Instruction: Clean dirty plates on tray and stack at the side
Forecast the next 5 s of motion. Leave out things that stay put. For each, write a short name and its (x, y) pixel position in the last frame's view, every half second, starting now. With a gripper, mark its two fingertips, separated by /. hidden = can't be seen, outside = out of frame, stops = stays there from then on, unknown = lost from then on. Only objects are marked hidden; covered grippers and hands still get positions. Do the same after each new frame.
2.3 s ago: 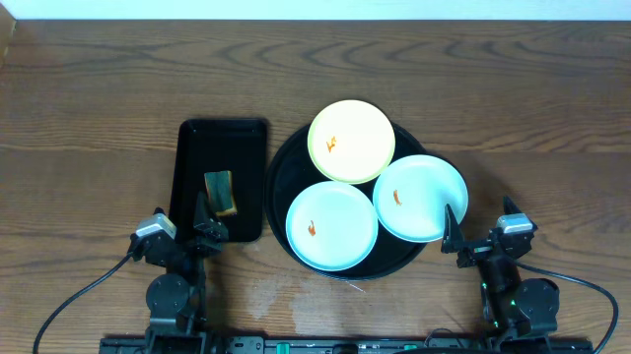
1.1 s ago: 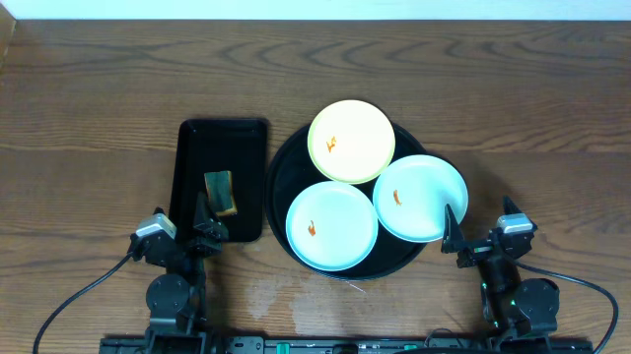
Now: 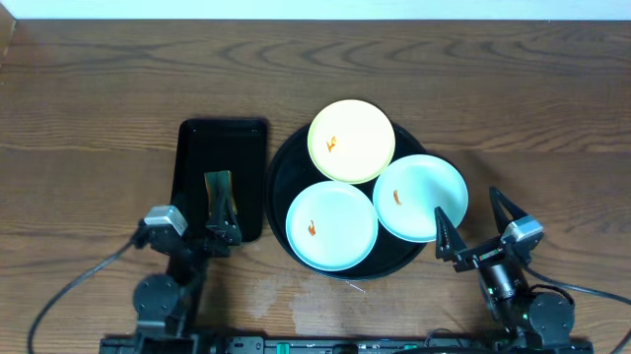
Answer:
green and yellow sponge: (221, 193) (221, 193) (221, 193) (221, 196) (222, 201) (222, 201) (222, 202) (222, 204) (222, 206) (222, 207) (222, 211)
robot's left gripper: (183, 194)/(225, 191) (180, 168)/(226, 156) (200, 180)/(227, 172) (213, 192)/(223, 188) (219, 201)/(221, 200) (203, 200)/(227, 193) (223, 212)/(225, 211) (208, 186)/(230, 179) (218, 190)/(220, 189) (204, 198)/(227, 190) (220, 205)/(222, 204)
robot's right gripper: (439, 208)/(488, 189) (430, 166)/(476, 162) (407, 151)/(445, 153) (397, 156)/(434, 154) (395, 157)/(433, 154) (396, 157)/(435, 154) (396, 157)/(436, 154) (397, 156)/(438, 154) (398, 160)/(439, 158) (398, 160)/(439, 158) (380, 179)/(415, 170)

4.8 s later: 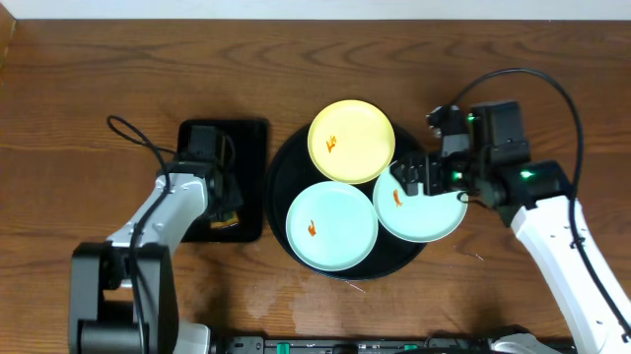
green and yellow sponge: (222, 208) (223, 208) (230, 196) (248, 193) (286, 192) (332, 208) (317, 200) (302, 191) (279, 190) (255, 192) (231, 194)
mint plate: (331, 225) (331, 225) (331, 224) (332, 221) (336, 214) (337, 210) (332, 207) (326, 203) (327, 208) (330, 216) (333, 223)
yellow plate: (351, 142) (351, 142) (351, 141) (353, 139) (360, 132) (363, 129) stops
robot's left gripper: (216, 206)/(226, 203) (216, 208)/(218, 207) (225, 191)/(227, 190) (245, 192)/(247, 191) (277, 186)/(279, 186) (332, 207)/(334, 206) (317, 201)/(319, 200) (284, 190)/(286, 190) (230, 163)/(233, 163) (218, 184)/(220, 183) (210, 191)/(236, 185)
robot's right gripper: (391, 170)/(429, 163) (380, 191)/(403, 185) (358, 204)/(368, 197) (372, 200)/(372, 200) (377, 196)/(379, 195) (377, 194)/(377, 194) (377, 193)/(377, 193) (370, 195)/(370, 195) (373, 195)/(373, 195) (371, 198)/(371, 198) (371, 201)/(371, 201)

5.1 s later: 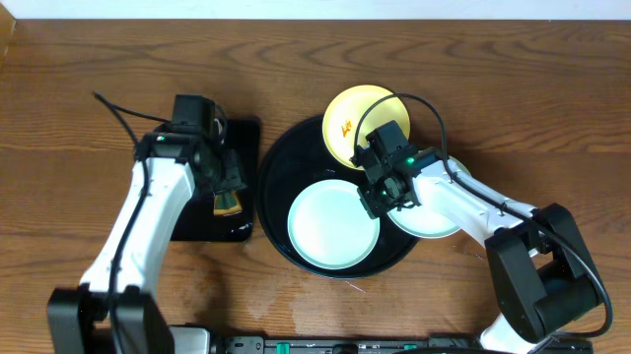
mint plate: (333, 224) (336, 222) (339, 221) (341, 219) (342, 218) (341, 219) (342, 216) (348, 205) (352, 194) (346, 182) (346, 176)
mint plate: (429, 196) (446, 196) (463, 197) stops
robot's left gripper: (215, 184)/(242, 178) (236, 184)/(261, 178) (264, 188)/(280, 186) (291, 210)/(296, 209) (299, 215)/(302, 215) (300, 213)/(303, 212) (299, 212)/(302, 211) (289, 199)/(299, 199) (249, 177)/(264, 174) (242, 178)/(258, 175) (241, 178)/(258, 175)
robot's right gripper: (369, 201)/(369, 201) (371, 185)/(371, 185) (377, 186)/(385, 183) (365, 209)/(371, 208) (363, 204)/(371, 204) (381, 196)/(389, 194) (370, 205)/(370, 205) (383, 183)/(383, 183) (385, 167)/(385, 167) (376, 159)/(376, 159) (375, 151)/(375, 151)

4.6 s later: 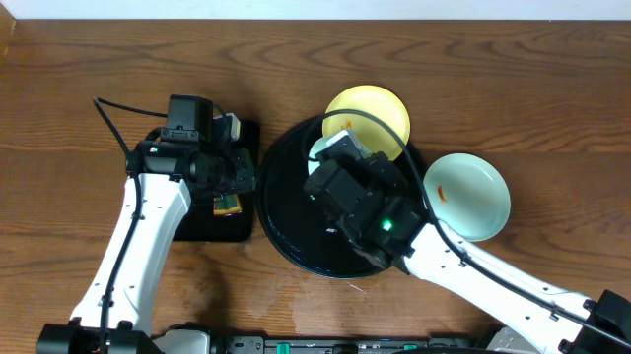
mint plate: (345, 179) (347, 176) (348, 172) (349, 171) (349, 171) (349, 171) (348, 170) (381, 156) (504, 125) (572, 174) (575, 178)
robot's right gripper: (373, 157)/(373, 157) (376, 150)/(376, 150) (375, 148)/(375, 148) (375, 148)/(375, 148) (375, 148)/(375, 148) (375, 148)/(375, 148) (375, 148)/(375, 148) (425, 132)/(425, 132) (559, 142)/(559, 142) (604, 213)/(604, 213) (585, 178)/(597, 206)

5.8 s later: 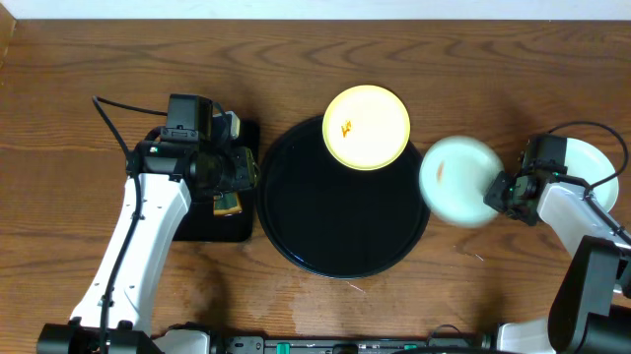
green and yellow sponge: (226, 195) (226, 195) (226, 195) (226, 195) (226, 195) hidden hidden (226, 197) (223, 199) (230, 191) (259, 179)
mint plate: (462, 181) (420, 195) (377, 210) (358, 215) (356, 214) (357, 211) stops
yellow plate: (366, 127) (352, 129) (339, 131) (333, 132) stops
robot's left gripper: (240, 176)/(259, 173) (239, 177)/(259, 173) (239, 179)/(259, 176) (259, 180)/(278, 178) (283, 183)/(303, 182) (315, 199)/(326, 198) (214, 176)/(235, 169) (221, 192)/(223, 191) (210, 186)/(229, 182) (223, 199)/(225, 199) (258, 165)/(261, 165)
robot's right gripper: (499, 201)/(502, 202) (452, 181)/(452, 181) (404, 195)/(409, 194) (393, 198)/(405, 193) (394, 198)/(394, 198) (396, 198)/(396, 198) stops

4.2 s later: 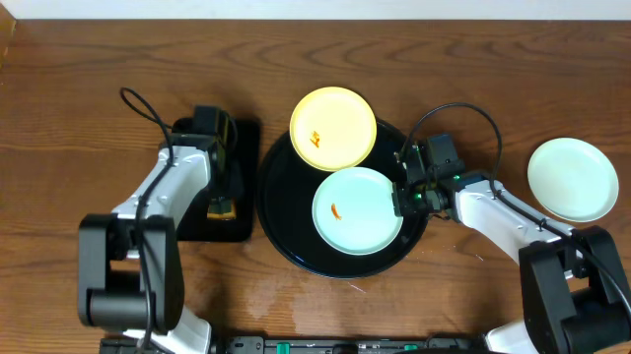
green and yellow sponge: (222, 200) (235, 185) (297, 180) (349, 195) (357, 201) (342, 192) hidden (280, 144) (232, 177) (221, 191) (222, 199)
robot's left gripper: (213, 194)/(231, 191) (222, 207)/(225, 207) (296, 166)/(298, 166) (364, 201)/(366, 200) (354, 196)/(356, 196) (329, 186)/(332, 185) (308, 177)/(310, 178) (270, 157)/(272, 157) (215, 165)/(217, 164) (210, 189)/(219, 187) (218, 191)/(232, 188)
robot's right gripper: (397, 198)/(397, 198) (397, 198)/(397, 198) (400, 196)/(400, 196) (402, 196)/(402, 196) (403, 195)/(403, 195) (403, 196)/(403, 196) (400, 199)/(400, 199) (403, 199)/(403, 199) (399, 200)/(399, 200) (405, 195)/(405, 195) (402, 175)/(402, 175)

